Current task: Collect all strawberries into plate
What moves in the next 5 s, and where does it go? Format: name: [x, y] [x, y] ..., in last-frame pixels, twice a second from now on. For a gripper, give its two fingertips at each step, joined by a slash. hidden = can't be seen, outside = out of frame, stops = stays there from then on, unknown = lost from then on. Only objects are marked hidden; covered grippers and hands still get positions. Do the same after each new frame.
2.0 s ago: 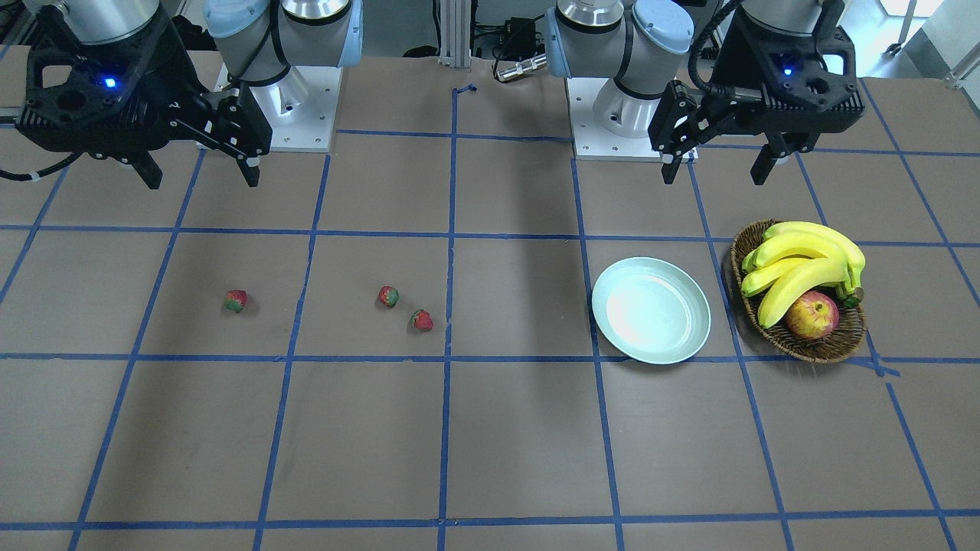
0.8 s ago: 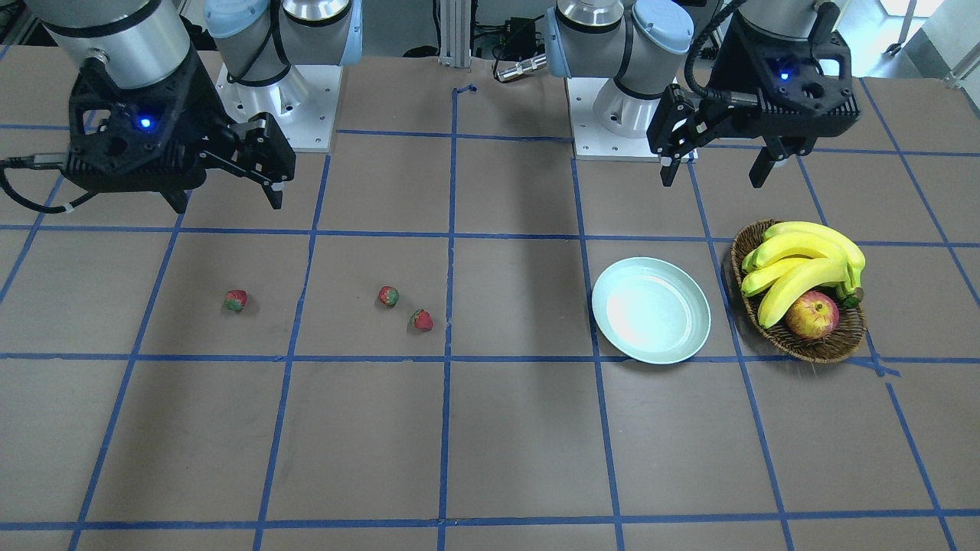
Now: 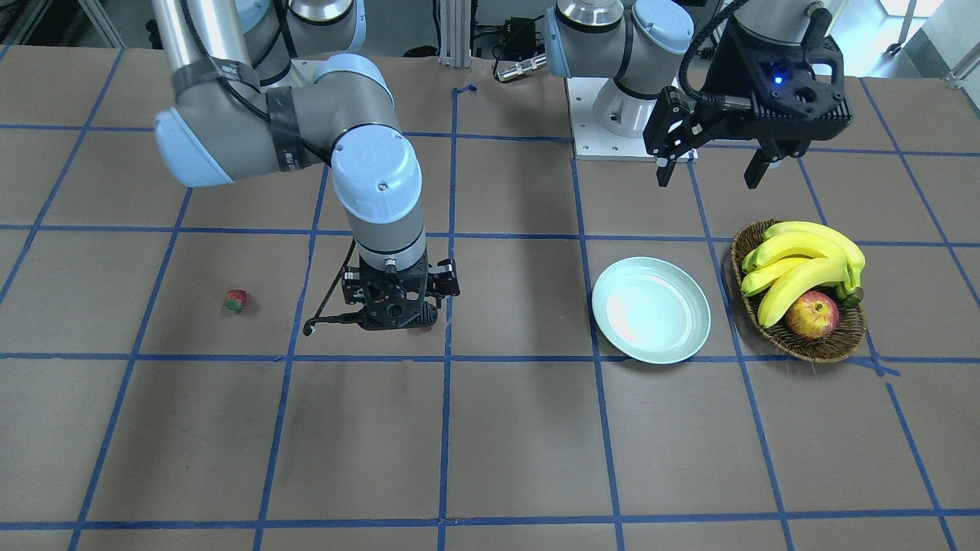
robot's left gripper: [742, 183]/[662, 182] [742, 183]/[662, 182] [743, 183]/[663, 182] [745, 184]/[665, 183] [744, 184]/[664, 183] [744, 184]/[664, 183] [745, 185]/[665, 185] [745, 186]/[665, 185] [728, 214]/[652, 213] stops
robot's right gripper: [435, 302]/[374, 307] [444, 316]/[395, 320] [434, 319]/[406, 322] [441, 321]/[422, 322] [492, 318]/[473, 319] [527, 315]/[504, 318] [514, 316]/[459, 320] [431, 307]/[376, 309] [418, 298]/[369, 299] [409, 299]/[391, 299] [479, 297]/[460, 298]

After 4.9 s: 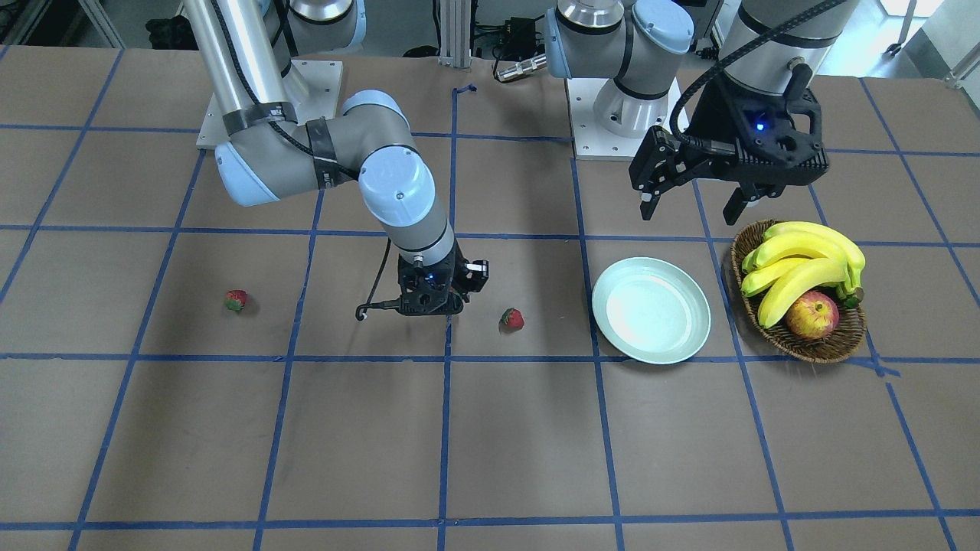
red strawberry: [236, 302] [236, 302] [236, 302] [236, 302] [234, 302] [229, 303] [229, 305] [282, 309] [345, 307] [408, 306] [463, 314]
robot's left gripper: [721, 218]/[645, 215] [725, 217]/[650, 214] [728, 216]/[653, 213] [716, 227]/[644, 230] [629, 271]/[573, 290] [561, 292]/[517, 321] [545, 303]/[504, 332] [539, 310]/[503, 336] [521, 319]/[504, 331] [535, 324]/[520, 332] [620, 321]/[604, 325]
robot's right gripper: [466, 297]/[447, 298] [504, 301]/[478, 303] [437, 317]/[383, 317] [291, 322]/[232, 319] [252, 299]/[201, 298] [247, 299]/[216, 299] [239, 307]/[220, 307] [313, 311]/[293, 312] [387, 306]/[368, 307] [419, 305]/[401, 305] [475, 313]/[457, 316]

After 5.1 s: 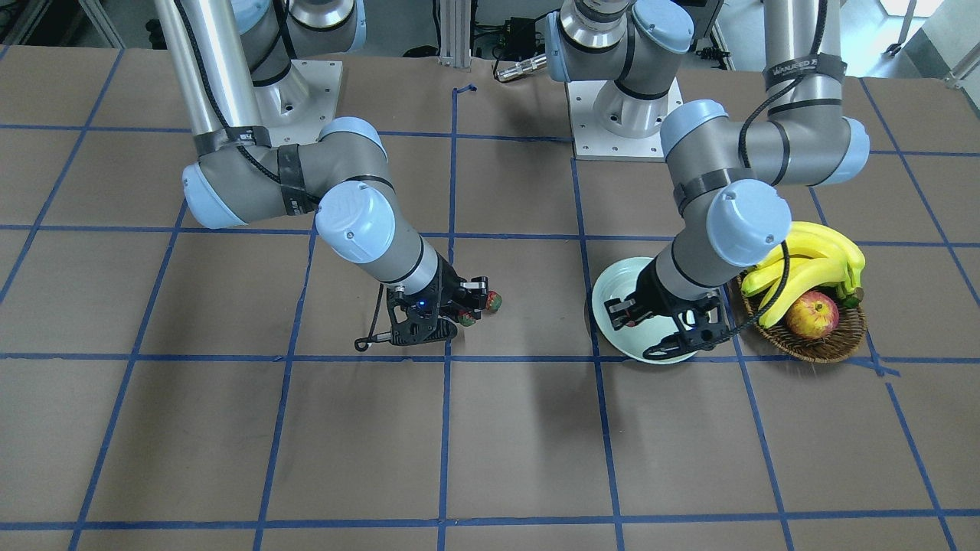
robot's left gripper: [629, 320]/[613, 325] [672, 309]/[656, 312] [687, 305]/[642, 314] [621, 310]/[568, 315] [541, 307]/[487, 301] [509, 304]/[461, 295] [507, 303]/[464, 296] [495, 304]/[476, 301] [547, 310]/[528, 307] [637, 313]/[617, 312] [650, 311]/[629, 310]
robot's right gripper: [477, 313]/[460, 316] [491, 308]/[460, 314] [478, 294]/[423, 302] [381, 252]/[309, 250] [264, 199]/[176, 191] [241, 226]/[152, 220] [243, 230]/[154, 225] [245, 229]/[155, 225] [260, 230]/[172, 228] stops

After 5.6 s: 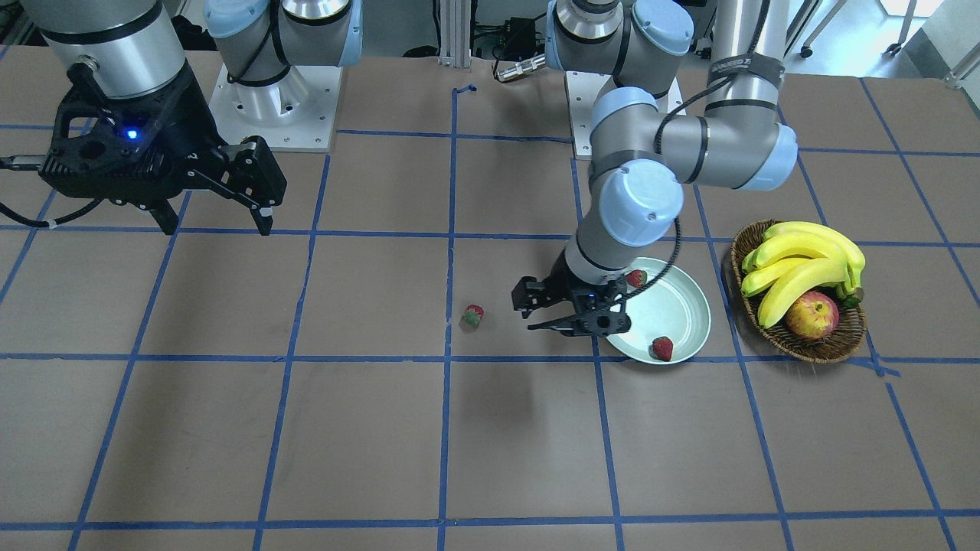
red strawberry: [472, 315] hidden hidden hidden hidden hidden hidden hidden hidden hidden [642, 334]
robot's left gripper: [581, 310]/[531, 314] [497, 315]/[449, 312] [496, 323]/[450, 317] [502, 324]/[460, 316] [494, 323]/[465, 317] [494, 326]/[476, 322] [580, 334]/[561, 333] [646, 313]/[627, 312] [659, 307]/[630, 305] [672, 308]/[615, 307] [689, 252]/[612, 253]

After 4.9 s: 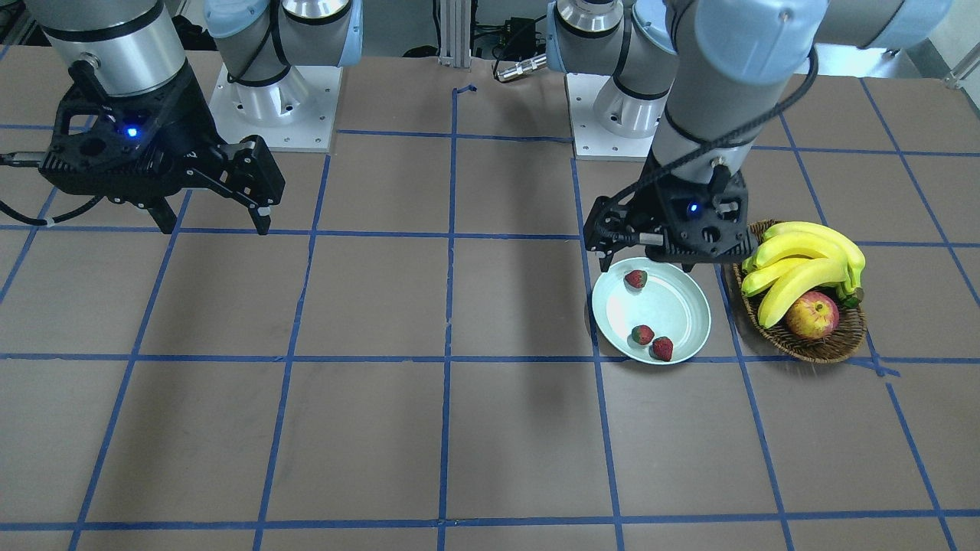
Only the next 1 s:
robot's left gripper: [679, 265]/[606, 266] [746, 202]/[661, 205] [741, 194]/[661, 195]

